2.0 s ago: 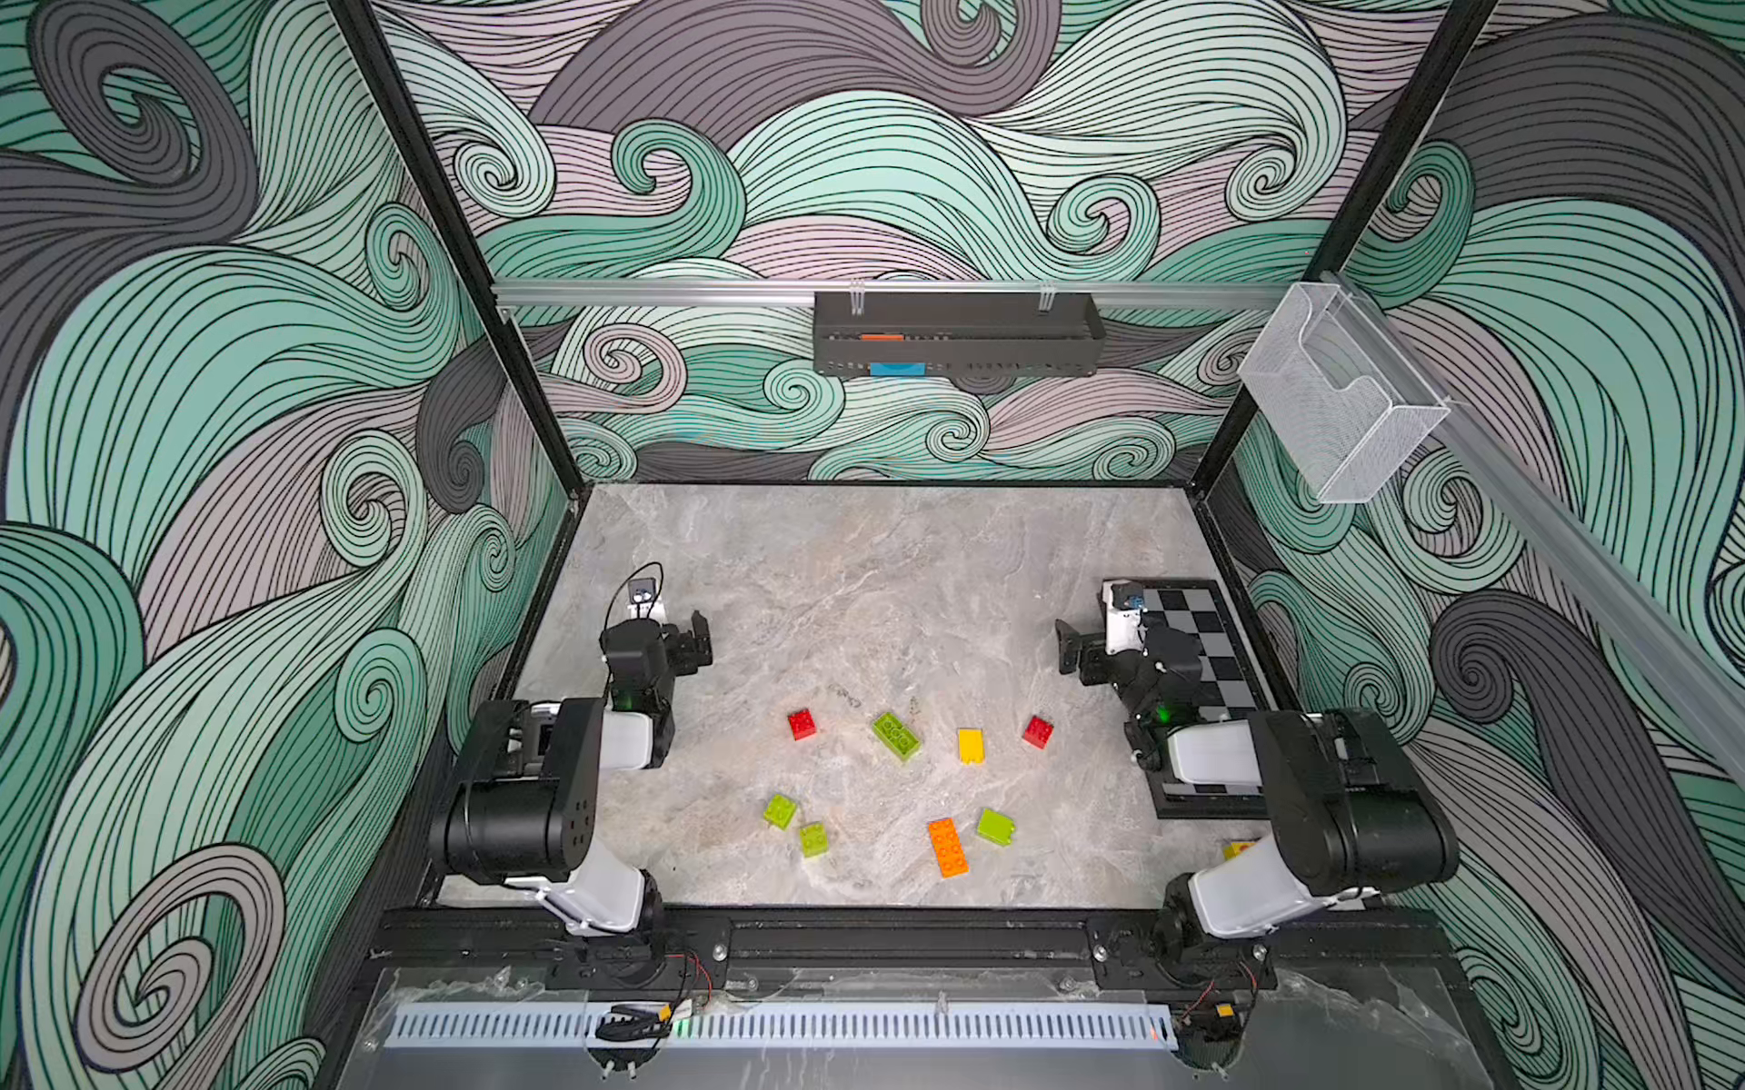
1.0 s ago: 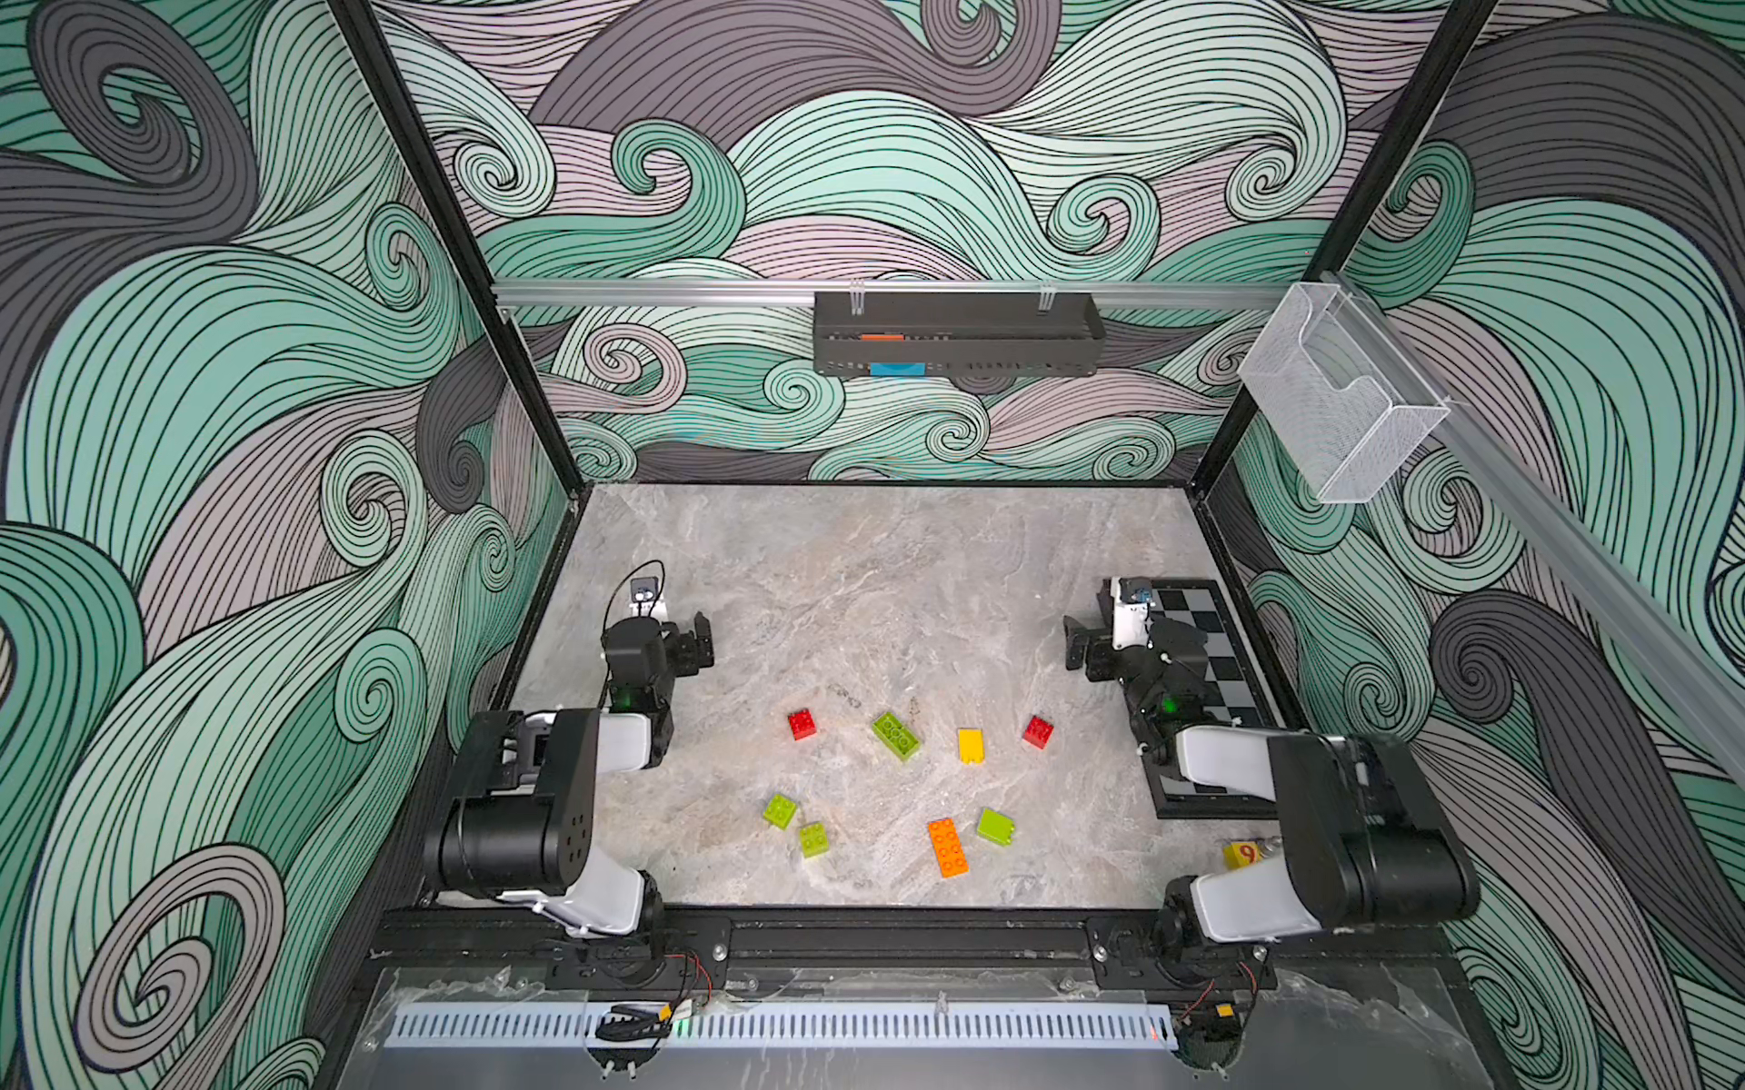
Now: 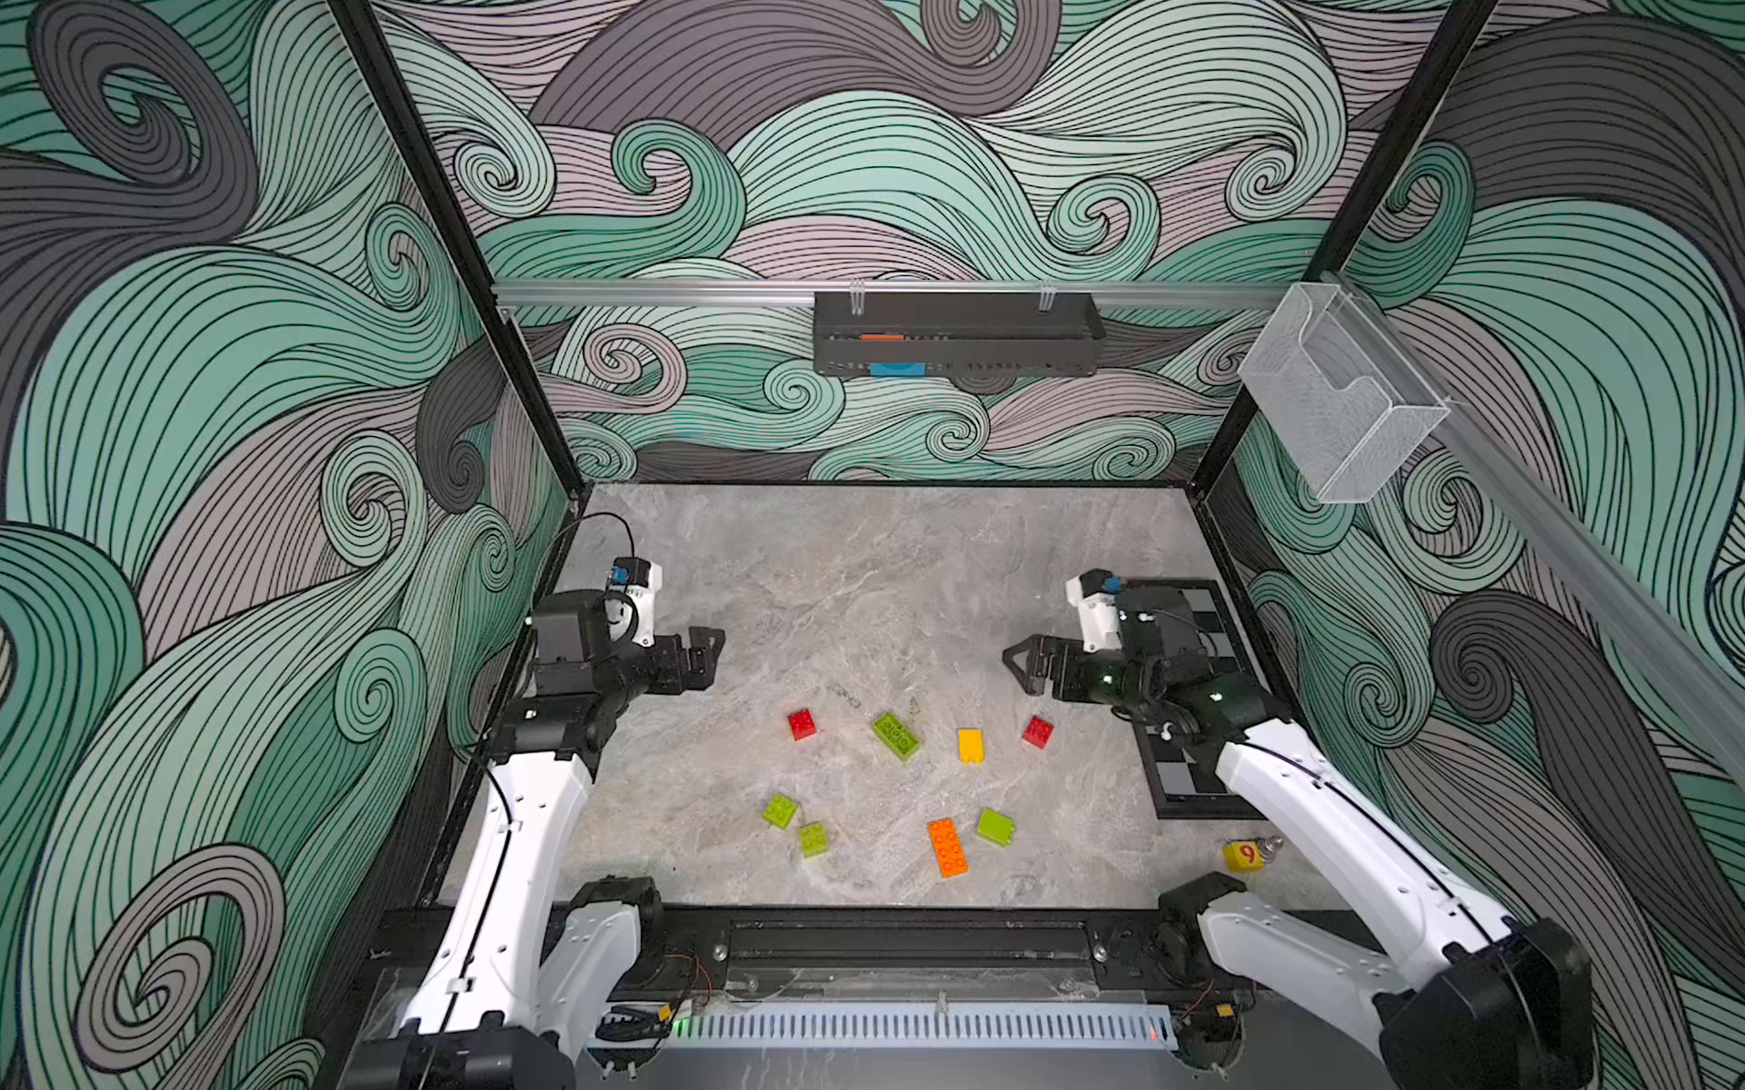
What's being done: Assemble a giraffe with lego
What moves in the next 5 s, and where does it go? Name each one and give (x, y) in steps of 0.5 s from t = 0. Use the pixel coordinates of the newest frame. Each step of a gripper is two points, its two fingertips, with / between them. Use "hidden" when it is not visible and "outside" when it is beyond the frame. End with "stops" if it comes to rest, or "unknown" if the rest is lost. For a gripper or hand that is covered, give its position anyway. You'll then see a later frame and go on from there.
robot's left gripper: (655, 635)/(722, 636) (669, 632)/(734, 637) (677, 633)/(741, 639) (680, 632)/(745, 640) stops
robot's right gripper: (1005, 655)/(1059, 661) (927, 745)/(979, 724) (887, 732)/(933, 708) (880, 753)/(912, 721) (898, 750)/(914, 730) (905, 756)/(910, 735) (915, 771)/(915, 746) (913, 752)/(927, 696) (933, 705)/(987, 688) (948, 728)/(999, 728) (950, 731)/(988, 734)

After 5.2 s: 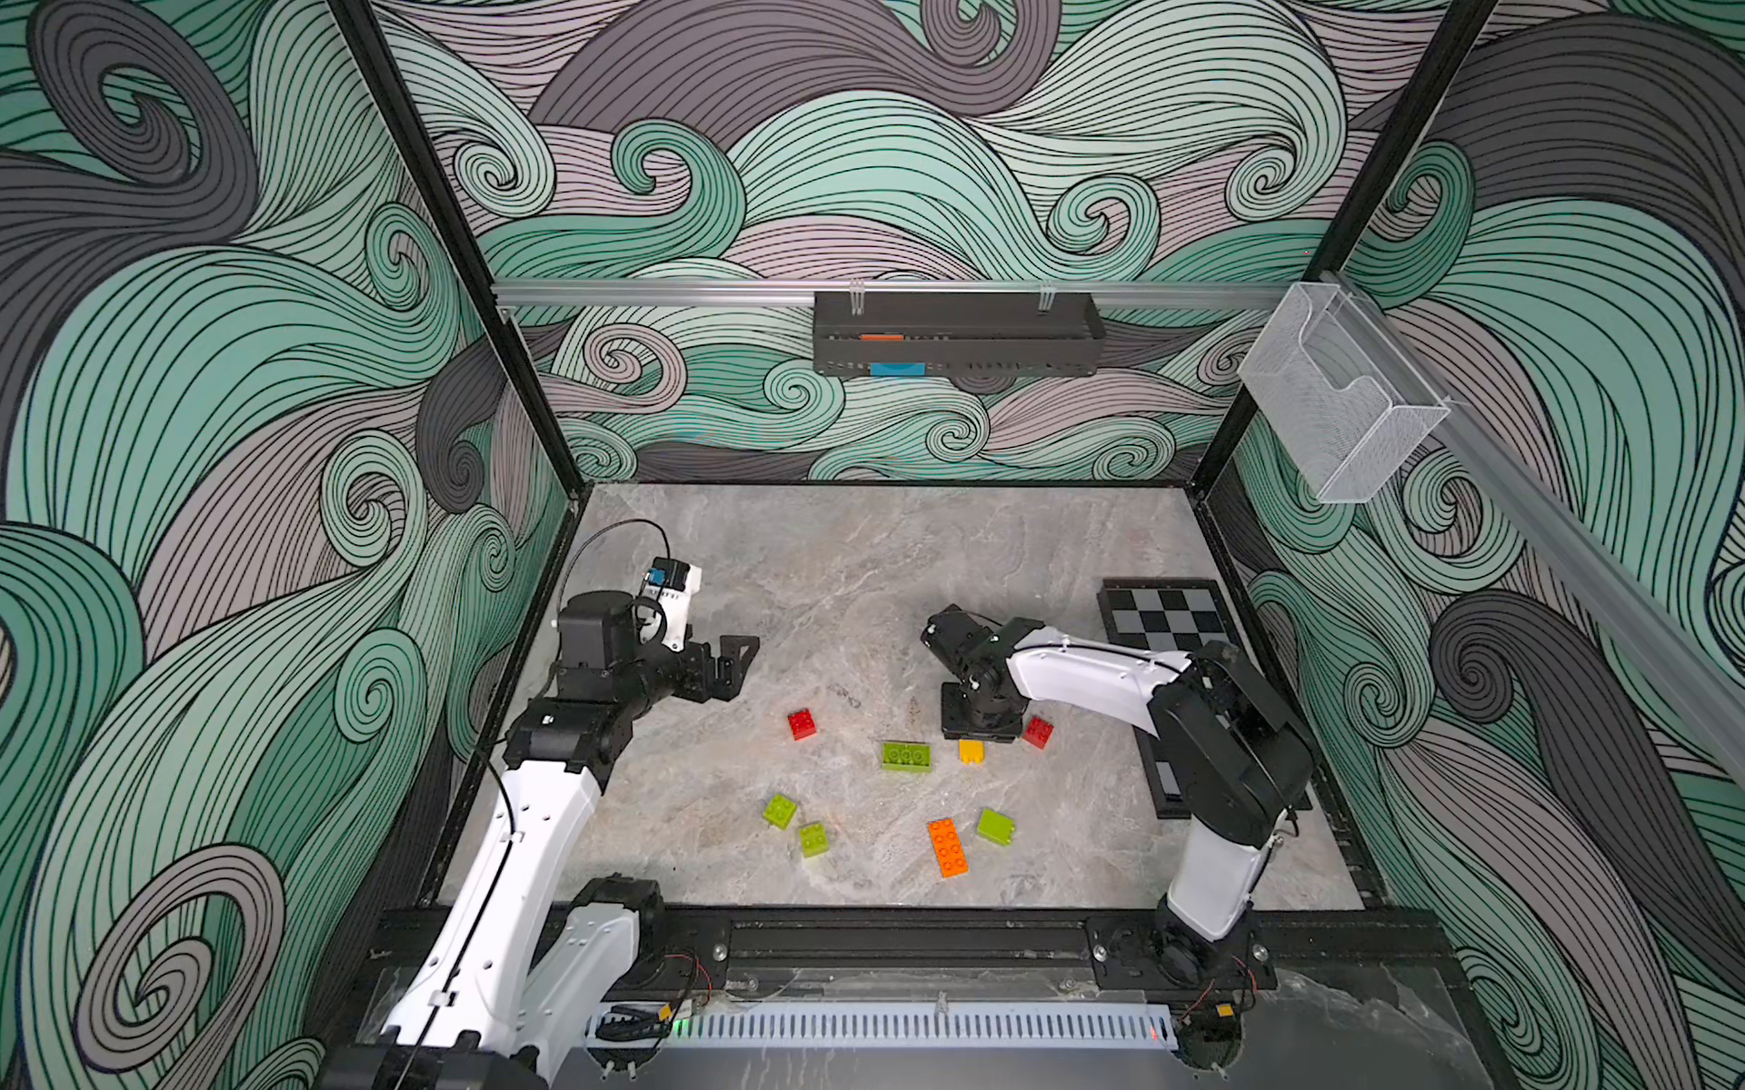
yellow brick: (971, 744) (975, 693) (974, 633) (978, 604) (985, 596) (987, 594) (938, 593) (930, 609) (933, 598) (939, 615) (941, 680)
robot's left gripper: (692, 629)/(756, 643) (702, 627)/(765, 646) (826, 566)/(876, 605) (929, 594)/(972, 639) (954, 591)/(985, 615) (971, 604)/(979, 611) (911, 586)/(913, 602) (920, 584)/(919, 594) (924, 582)/(923, 591) (924, 575)/(919, 607) (811, 554)/(824, 622)
robot's right gripper: (954, 733)/(984, 735) (962, 708)/(984, 713) (973, 596)/(987, 612) (979, 578)/(987, 598) (985, 577)/(992, 597) (987, 570)/(999, 602) (984, 576)/(992, 611) (956, 584)/(961, 615) (932, 594)/(936, 614) (931, 596)/(933, 604) (953, 672)/(960, 678)

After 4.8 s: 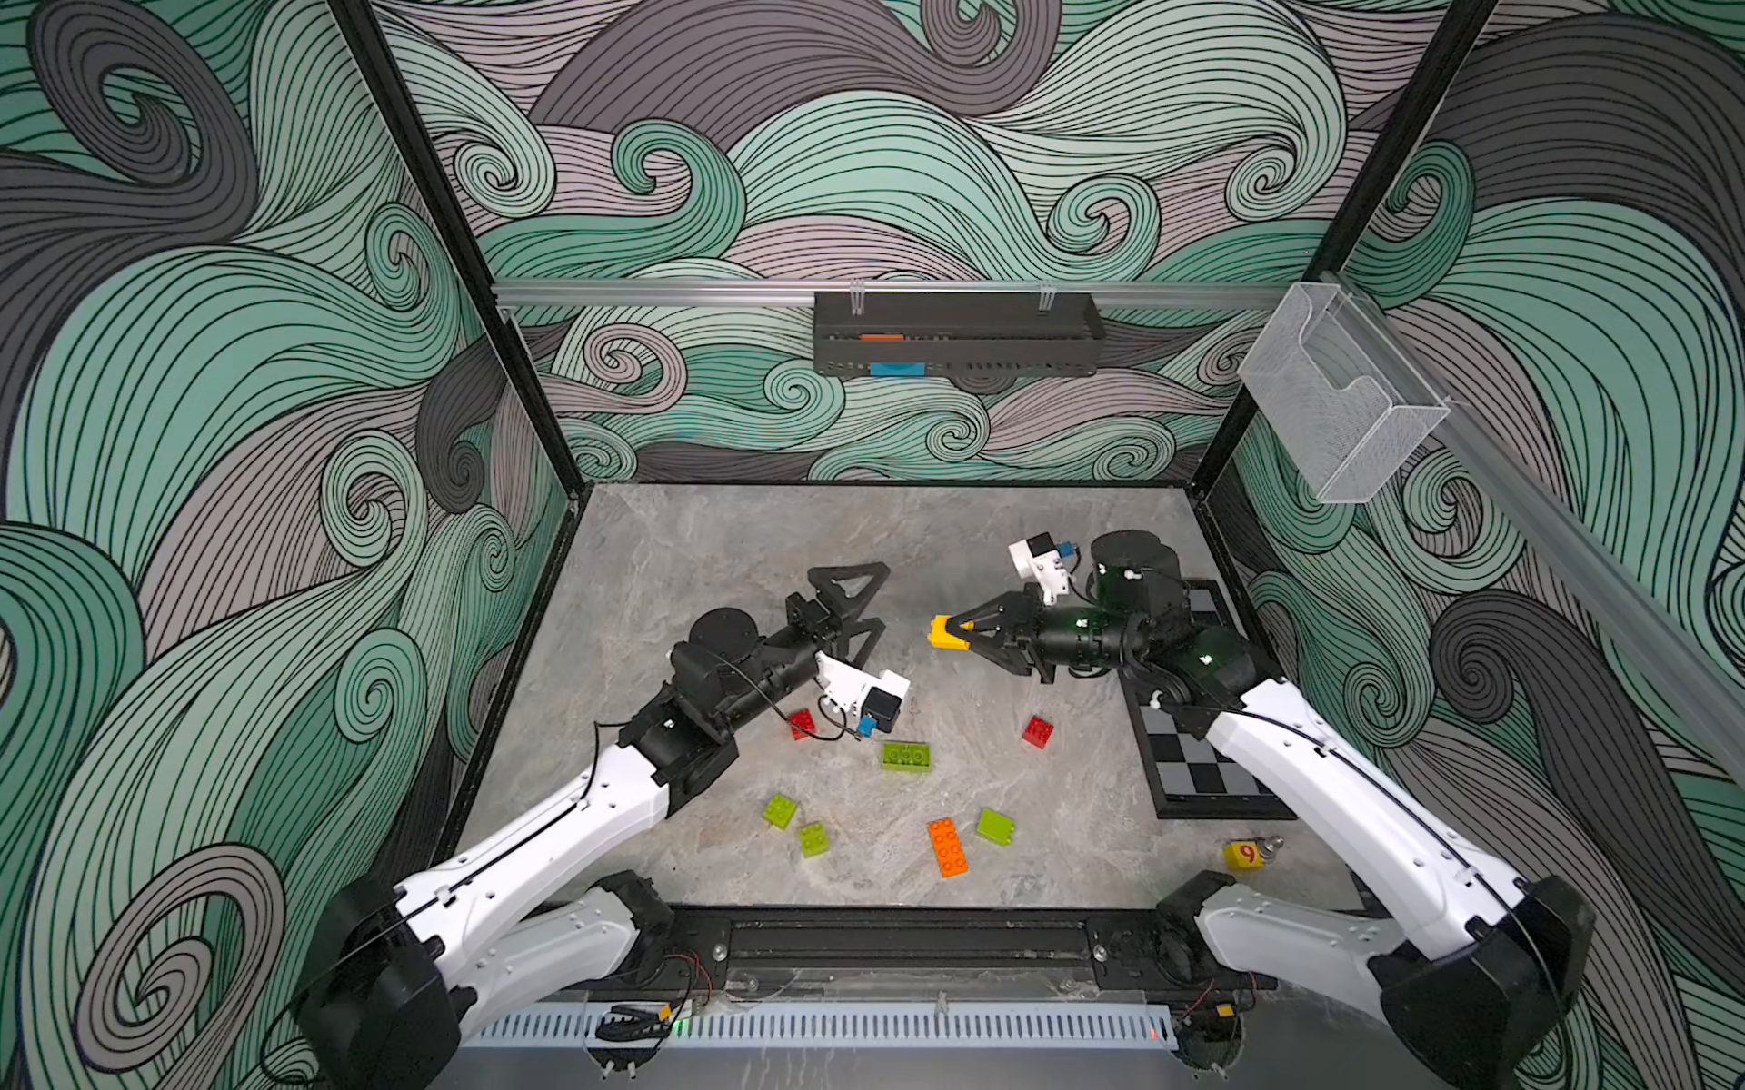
yellow brick: (946, 632) (935, 736) (901, 744) (898, 744) stops
robot's left gripper: (883, 566)/(880, 620) (718, 557)/(772, 624) (645, 623)/(724, 647) (649, 637)/(727, 656) stops
robot's right gripper: (947, 627)/(952, 634) (929, 729)/(940, 732) (889, 739)/(901, 740) (879, 729)/(891, 729) (890, 738)/(902, 738) (883, 741)/(894, 741) (885, 742)/(897, 742) (885, 744)/(896, 744) (886, 745)/(898, 747) (884, 748)/(896, 750) (880, 754)/(911, 755)

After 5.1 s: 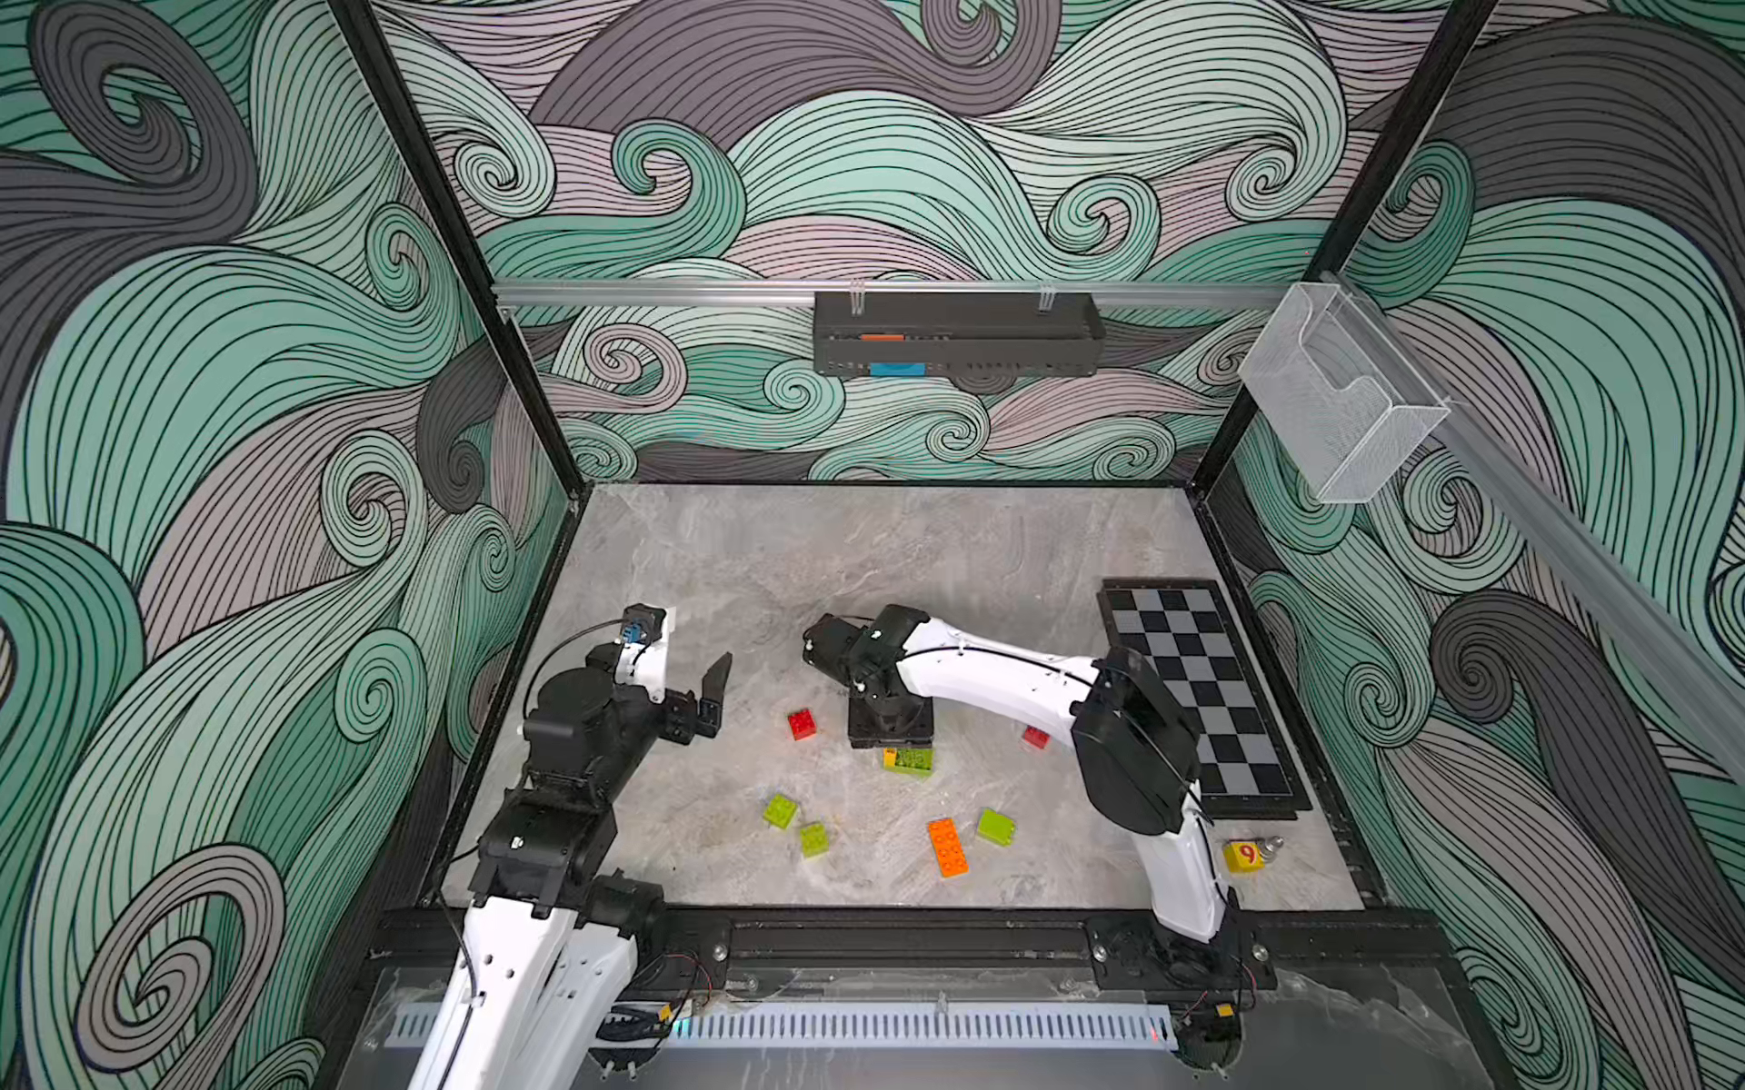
small lime green brick: (995, 826) (995, 826) (995, 826) (997, 826) (1003, 826) (1000, 788) (986, 657) (980, 611) (976, 593) (973, 588) (958, 586)
robot's left gripper: (651, 637)/(729, 657) (653, 637)/(730, 656) (656, 638)/(731, 658) (659, 641)/(733, 662) (660, 641)/(733, 662) (675, 635)/(747, 663) (812, 575)/(863, 628) (918, 574)/(957, 634) (960, 577)/(991, 623) (971, 594)/(980, 606) (943, 574)/(948, 591)
robot's right gripper: (875, 741)/(914, 742) (922, 750)/(989, 731) (977, 821)/(1029, 792) (975, 841)/(1013, 813) (984, 830)/(1007, 813) (981, 792)/(1001, 780) (986, 628)/(1005, 635) (979, 586)/(986, 603) (976, 575)/(980, 592) (980, 574)/(984, 590) (1002, 574)/(1009, 613)

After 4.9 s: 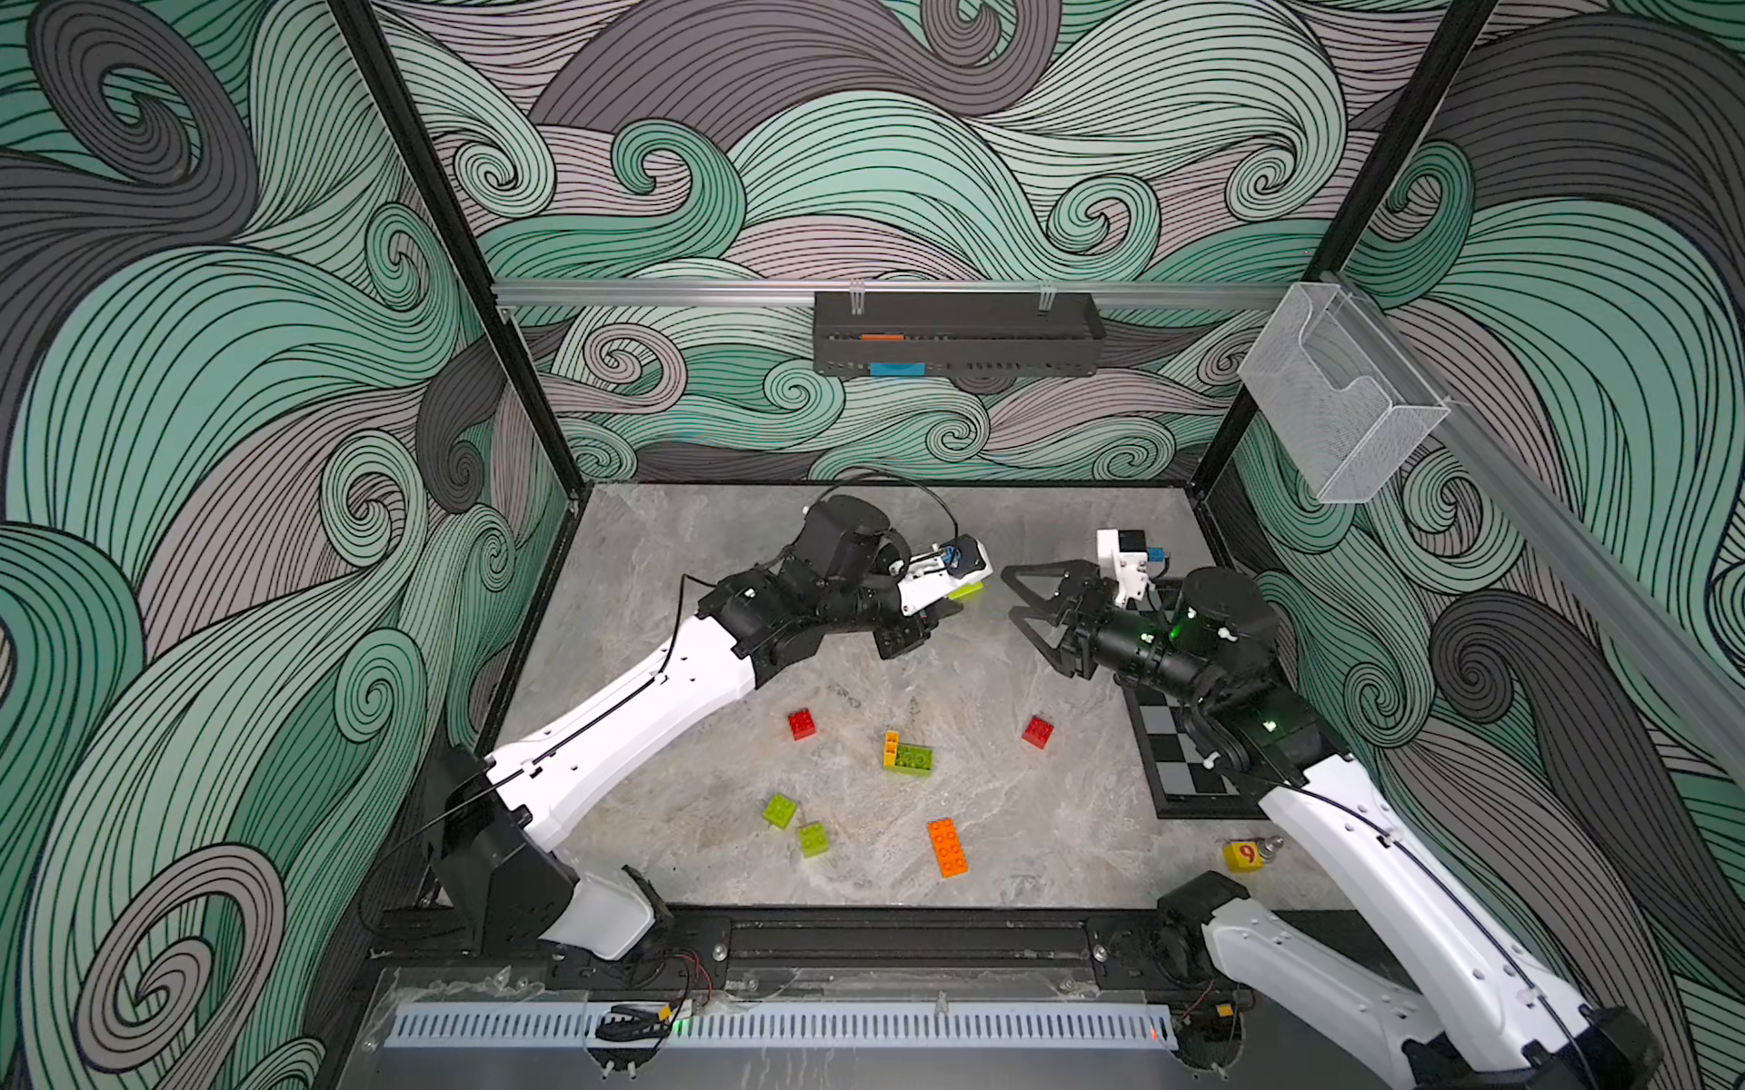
small lime green brick: (963, 586) (949, 589) (960, 606) (962, 615) (957, 611) (952, 649) (940, 723) (936, 752) (923, 752) stops
robot's left gripper: (952, 590)/(958, 606) (940, 578)/(938, 591) (955, 578)/(952, 587) (956, 591)/(953, 599) (954, 588)/(951, 596) (895, 551)/(890, 586) (738, 551)/(767, 608) (682, 617)/(750, 666) (690, 647)/(757, 689) stops
robot's right gripper: (1002, 573)/(1010, 611) (981, 584)/(983, 620) (972, 594)/(973, 621) (968, 601)/(968, 615) (958, 602)/(958, 610) (955, 638)/(959, 645) (931, 722)/(941, 725) (940, 748)/(952, 750) (928, 742)/(940, 744) stops

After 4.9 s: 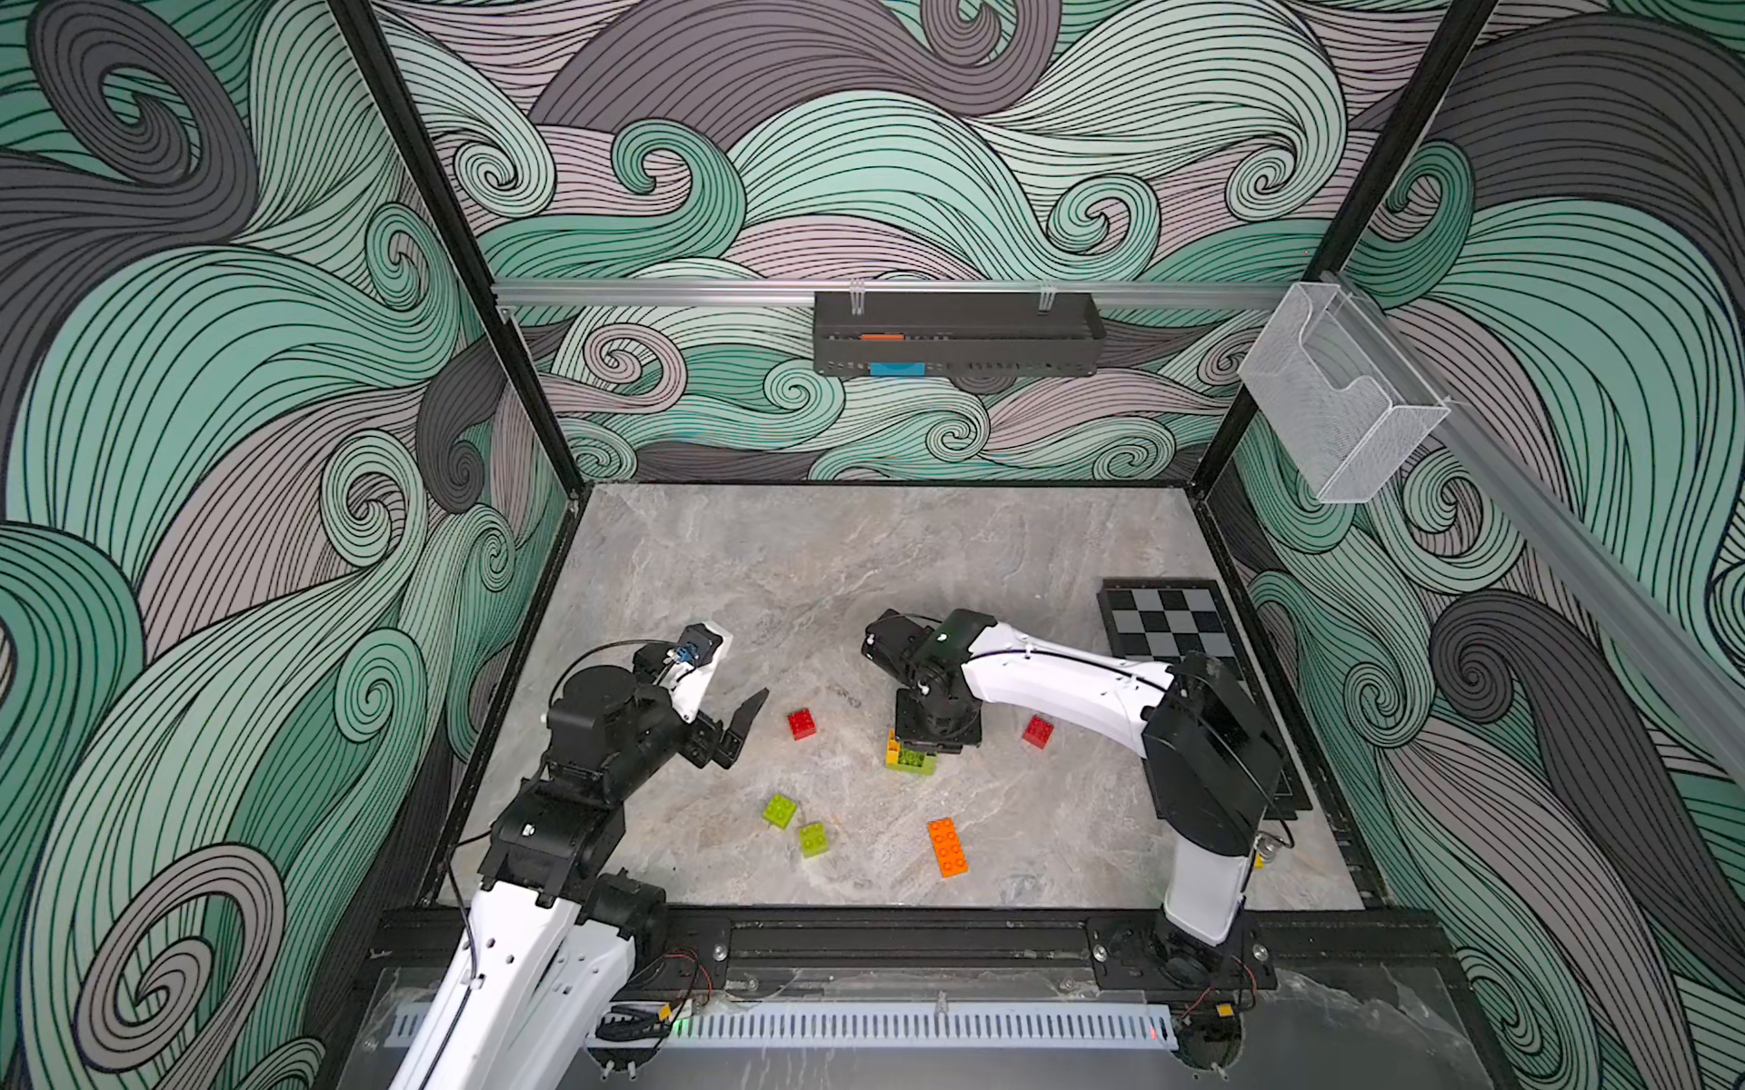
long lime green brick: (911, 758) (912, 758) (913, 758) (911, 758) (929, 742) (940, 642) (933, 591) (919, 564) stops
yellow brick: (894, 747) (896, 747) (896, 747) (895, 747) (918, 727) (944, 623) (947, 573) (940, 547) (942, 535) (943, 536) (937, 548)
small lime green brick: (919, 749) (921, 749) (922, 749) (922, 749) (942, 735) (957, 645) (953, 599) (940, 576) stops
robot's left gripper: (699, 647)/(765, 692) (699, 647)/(765, 692) (696, 646)/(763, 691) (695, 646)/(762, 691) (704, 643)/(769, 685) (779, 578)/(827, 620) (843, 526)/(864, 592) (891, 512)/(899, 586) (911, 536)/(912, 591) (911, 541)/(913, 567) (907, 545)/(909, 572)
robot's right gripper: (925, 746)/(937, 747) (924, 747)/(937, 748) (927, 750)/(940, 752) (925, 750)/(938, 751) (945, 747)/(958, 750) (957, 637)/(963, 646) (957, 578)/(956, 587) (939, 563)/(935, 572) (934, 555)/(930, 564) (933, 558)/(929, 567) (957, 563)/(946, 592)

